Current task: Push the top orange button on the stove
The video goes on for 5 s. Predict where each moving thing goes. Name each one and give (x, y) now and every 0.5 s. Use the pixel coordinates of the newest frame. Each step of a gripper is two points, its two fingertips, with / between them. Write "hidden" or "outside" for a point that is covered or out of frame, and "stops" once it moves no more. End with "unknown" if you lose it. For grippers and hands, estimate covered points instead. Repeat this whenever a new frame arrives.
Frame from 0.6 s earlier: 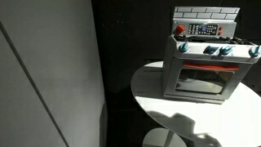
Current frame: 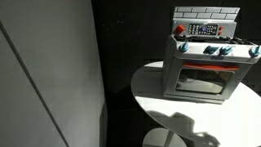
black robot gripper: outside outside outside outside outside (242, 27)/(259, 31) (234, 22)/(255, 26) (228, 25)/(249, 28) (222, 28)/(242, 31) (219, 29)/(240, 31) (219, 29)/(239, 31)

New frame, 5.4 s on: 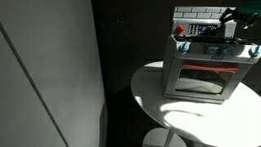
black robot gripper: (219, 29)/(239, 31) (220, 29)/(240, 31) (220, 29)/(241, 31) (221, 28)/(241, 31) (221, 28)/(241, 31) (222, 28)/(242, 30) (224, 27)/(245, 29) (229, 26)/(251, 28) (235, 26)/(256, 28) outside outside

